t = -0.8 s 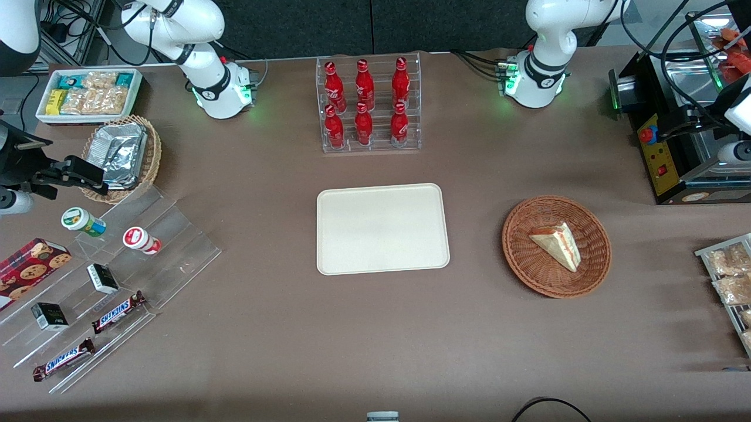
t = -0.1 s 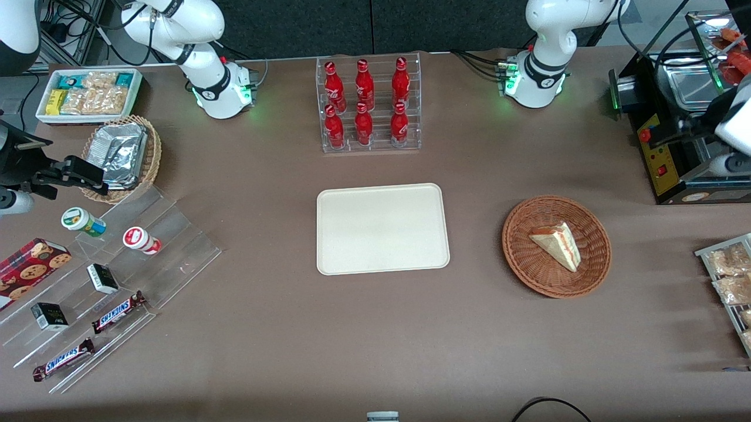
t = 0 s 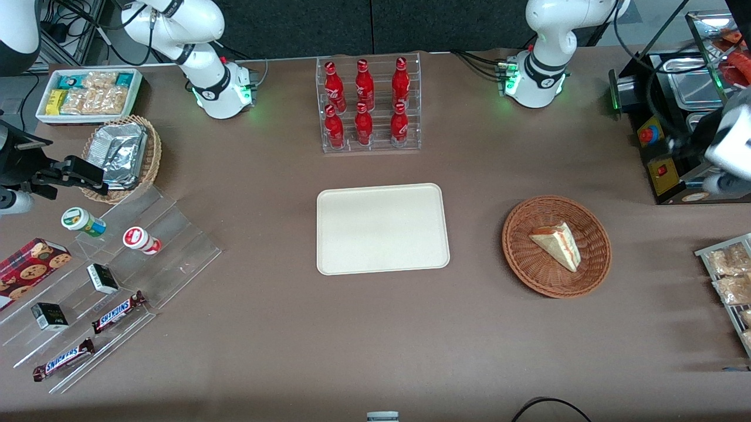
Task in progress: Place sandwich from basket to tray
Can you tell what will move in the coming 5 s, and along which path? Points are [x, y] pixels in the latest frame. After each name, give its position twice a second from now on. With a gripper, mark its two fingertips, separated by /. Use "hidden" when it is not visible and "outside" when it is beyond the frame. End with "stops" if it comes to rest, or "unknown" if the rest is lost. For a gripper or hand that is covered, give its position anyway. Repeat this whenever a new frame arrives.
triangular sandwich: [559, 245] [559, 245] [559, 245] [559, 245] [559, 245] [559, 246] [559, 246] [551, 241] [488, 232] [426, 224] [402, 222]
gripper: [645, 162]/[692, 153] [602, 217]/[634, 196] [560, 237]/[582, 215] [549, 238]/[571, 216] [546, 241]/[568, 219] [546, 242]/[566, 222] [551, 237]/[556, 232] [550, 230]/[554, 225] [478, 211]/[484, 208] [416, 204]/[421, 203] [388, 204]/[393, 203]

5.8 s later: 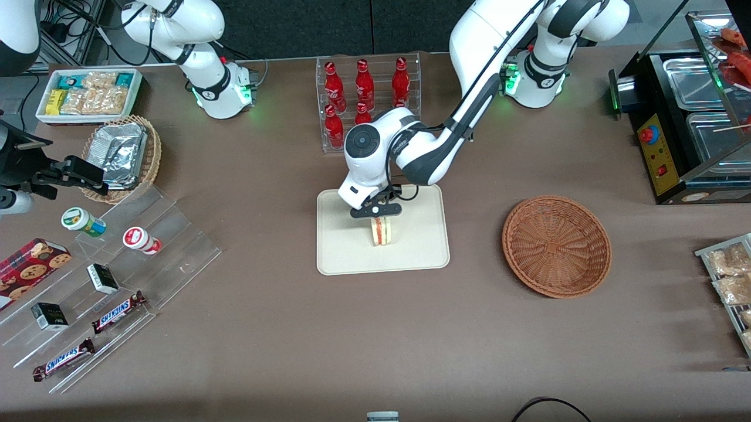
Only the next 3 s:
gripper: [377, 204]/[382, 203] [375, 202]/[380, 201] [366, 207]/[390, 204] [400, 215]/[434, 204] [476, 209]/[514, 193] [565, 183]/[610, 170] [650, 141]/[700, 137]

